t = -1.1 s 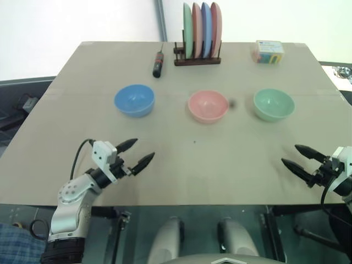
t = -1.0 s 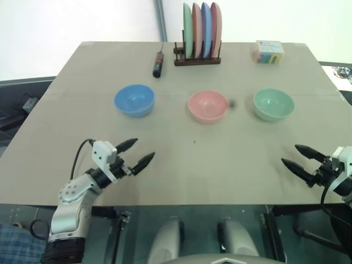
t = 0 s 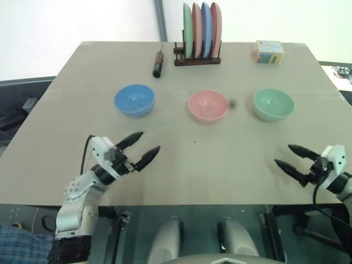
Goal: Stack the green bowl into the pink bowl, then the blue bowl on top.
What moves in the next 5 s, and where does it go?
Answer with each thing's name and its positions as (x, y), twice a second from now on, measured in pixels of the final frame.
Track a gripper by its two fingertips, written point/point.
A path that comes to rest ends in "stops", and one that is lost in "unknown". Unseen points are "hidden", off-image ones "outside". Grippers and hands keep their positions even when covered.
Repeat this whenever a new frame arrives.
pink bowl: (208, 106) (208, 106) (205, 104) (206, 110) (217, 129) (222, 140) stops
green bowl: (274, 104) (274, 104) (274, 104) (274, 104) (274, 104) (274, 104) (274, 103) (274, 102) (267, 100) (232, 109) (223, 131)
left gripper: (144, 132)/(161, 146) (154, 124)/(168, 142) (154, 129)/(167, 147) (152, 131)/(166, 150) (153, 131)/(166, 150) (155, 130)/(167, 151) (157, 131)/(169, 151) stops
right gripper: (288, 145)/(274, 160) (240, 117)/(229, 134) (207, 108)/(201, 122) (207, 119)/(203, 125) (214, 140)/(215, 146) (223, 145)/(225, 152) (242, 130)/(240, 137) (260, 114)/(255, 122) (260, 110)/(254, 116) (232, 124)/(229, 133) (217, 130)/(219, 151)

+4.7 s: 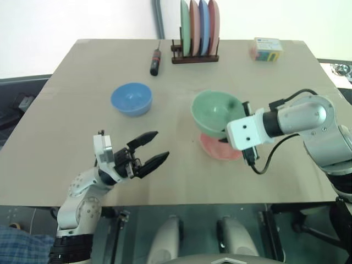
green bowl: (218, 114) (225, 139) (226, 140) (227, 140) (227, 140) (227, 140) (227, 140) (227, 140) (227, 140) (226, 138) (225, 137)
blue bowl: (134, 101) (134, 101) (134, 98) (134, 93) (133, 90) (133, 90) (134, 91) (194, 77) (224, 106) (226, 128) (226, 131)
left gripper: (158, 131)/(169, 152) (158, 130)/(169, 150) (150, 113)/(164, 130) (147, 103)/(163, 119) (144, 93)/(161, 108) (143, 92)/(156, 103) (145, 101)/(150, 105) (195, 95)/(200, 102) (218, 128)/(220, 136) (230, 119)/(226, 138) (183, 109)/(186, 123)
right gripper: (222, 131)/(218, 140) (215, 129)/(220, 156) (258, 107)/(254, 131) (279, 99)/(269, 121) (281, 99)/(270, 122) (282, 101)/(271, 123) (283, 103)/(272, 125) (284, 102)/(273, 124) (284, 102)/(273, 124) (285, 102)/(273, 124) (291, 117)/(279, 136)

